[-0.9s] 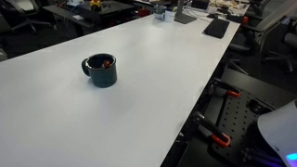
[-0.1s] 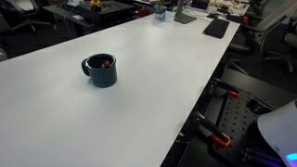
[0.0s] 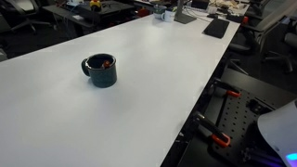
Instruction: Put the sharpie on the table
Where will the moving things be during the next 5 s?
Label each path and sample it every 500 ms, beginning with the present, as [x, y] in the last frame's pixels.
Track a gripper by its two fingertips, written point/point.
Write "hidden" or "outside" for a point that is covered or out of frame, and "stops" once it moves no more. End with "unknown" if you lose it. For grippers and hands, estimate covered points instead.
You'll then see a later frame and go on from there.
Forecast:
gripper: outside [140, 4]/[124, 4] [118, 12]/[100, 16] [117, 15]/[99, 19] [117, 24]/[98, 28] [114, 35]/[95, 42] [109, 46]/[93, 53] [107, 50]/[93, 57] [112, 55]/[101, 62] [114, 58]/[108, 62] [114, 60]/[110, 62]

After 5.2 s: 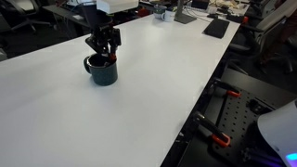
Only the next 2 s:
sharpie with orange cap: [107, 66] [95, 41] [79, 5] hidden [121, 29]
dark green mug: [102, 69] [97, 64] stops
gripper: [113, 59]/[110, 62] [102, 38]/[98, 40] outside outside [125, 26]/[121, 27]

